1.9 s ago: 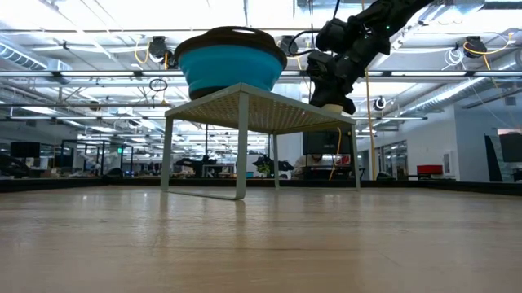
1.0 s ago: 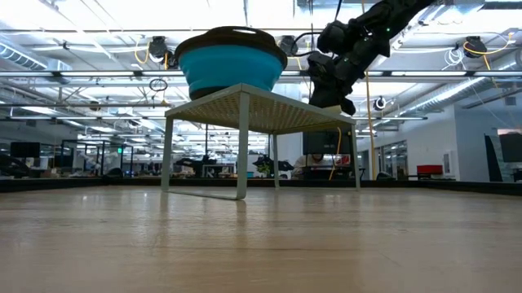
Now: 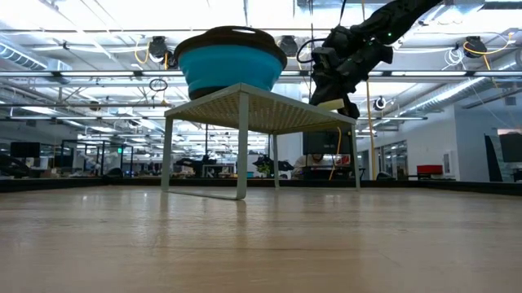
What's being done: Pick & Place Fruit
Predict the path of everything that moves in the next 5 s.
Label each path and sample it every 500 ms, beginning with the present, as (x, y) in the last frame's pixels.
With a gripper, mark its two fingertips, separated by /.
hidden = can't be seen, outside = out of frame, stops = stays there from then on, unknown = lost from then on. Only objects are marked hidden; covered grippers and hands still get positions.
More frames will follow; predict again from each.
right gripper: (307, 111)/(317, 114) (308, 112)/(319, 115) (307, 110)/(318, 114) (306, 109)/(318, 114) (303, 107)/(315, 111) (297, 104)/(309, 106) (292, 101)/(303, 102) (290, 103)/(302, 105) (292, 109)/(306, 112) stops

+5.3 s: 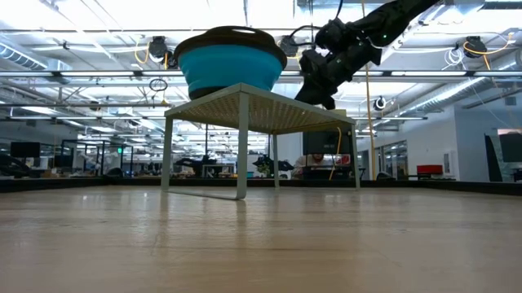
right gripper: (289, 107)/(301, 110) (291, 108)/(303, 112) (293, 111)/(306, 114) (295, 114)/(309, 117) (297, 116)/(312, 119) (294, 113)/(307, 116) (293, 113)/(304, 116) (290, 109)/(305, 113) (312, 102)/(324, 105) (335, 95)/(342, 97) (347, 94)/(352, 95)

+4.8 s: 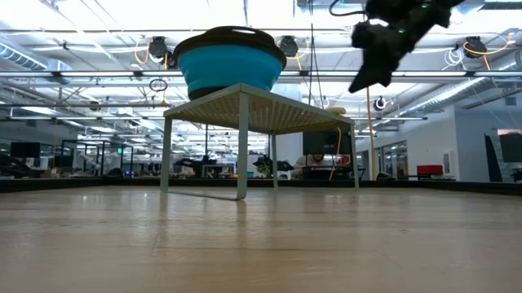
left gripper: outside outside outside outside (184, 7)/(167, 0) (165, 21)/(151, 0) (160, 32)/(149, 12) (155, 44)/(147, 24) (148, 63)/(140, 45) (137, 64)/(127, 48) (132, 71)/(124, 56)
right gripper: (348, 91)/(353, 92) (346, 99)/(350, 101) (343, 107)/(347, 110) (335, 112)/(338, 114) (347, 116)/(350, 119) (366, 64)/(369, 67) (375, 62)/(378, 64) (384, 59)/(386, 62) (394, 65)/(396, 68) (406, 63)/(408, 67) (404, 68)/(406, 71)

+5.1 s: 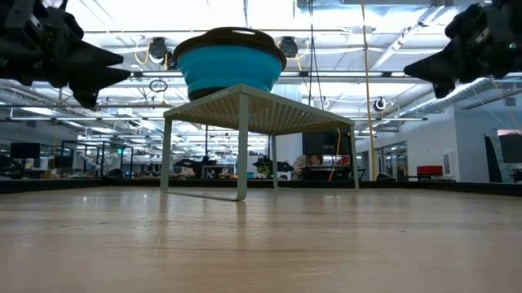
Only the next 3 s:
left gripper: (131, 73)/(124, 59) (131, 81)/(125, 68) (131, 88)/(126, 77) stops
right gripper: (403, 69)/(405, 72) (398, 76)/(399, 79) (393, 83)/(394, 86) (391, 87)/(391, 90) stops

